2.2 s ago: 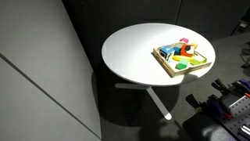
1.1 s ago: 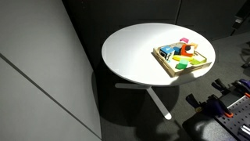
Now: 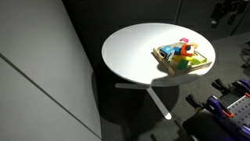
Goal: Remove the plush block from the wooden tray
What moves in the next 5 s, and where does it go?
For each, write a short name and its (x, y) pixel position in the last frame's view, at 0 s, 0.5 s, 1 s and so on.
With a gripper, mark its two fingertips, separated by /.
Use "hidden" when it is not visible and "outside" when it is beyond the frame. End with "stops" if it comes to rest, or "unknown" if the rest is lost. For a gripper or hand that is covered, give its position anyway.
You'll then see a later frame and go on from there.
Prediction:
orange multicolored plush block: (187, 51) (187, 51) (187, 51) (187, 51) (187, 51) (187, 51) (187, 51) (187, 50) (187, 50) (188, 49) (190, 43)
black robot gripper: (214, 28)/(230, 24) (211, 29)/(225, 25) (209, 29)/(223, 25) (206, 30)/(220, 27) (203, 35)/(216, 32) (198, 40)/(211, 37) (192, 43)/(204, 38) (188, 48)/(199, 42) (188, 49)/(195, 44) (189, 48)/(193, 45) (191, 42)/(195, 39)

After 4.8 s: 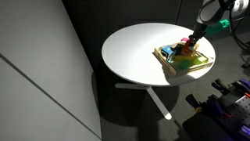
orange multicolored plush block: (190, 48) (191, 37) (186, 27) (186, 32) (187, 37) stops
black robot gripper: (190, 46)/(194, 43) (192, 35)/(196, 32) (186, 26)/(191, 23) (186, 23)/(196, 22) (187, 24)/(202, 22) (190, 31)/(205, 27) (188, 35)/(203, 31) (186, 38)/(200, 35) (183, 37)/(197, 35) (182, 34)/(196, 33) (184, 33)/(191, 33)

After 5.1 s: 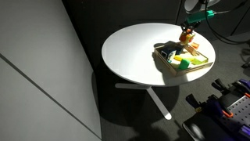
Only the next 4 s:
orange multicolored plush block: (187, 37) (187, 35) (185, 31) (176, 33) (168, 38) stops
black robot gripper: (184, 33)/(191, 33) (185, 31)/(189, 30) (184, 26)/(187, 26) (180, 23)/(187, 22) (180, 22)/(193, 21) (188, 21)/(203, 18) (201, 20)/(216, 16) (211, 13)/(226, 9) (214, 9)/(229, 5)

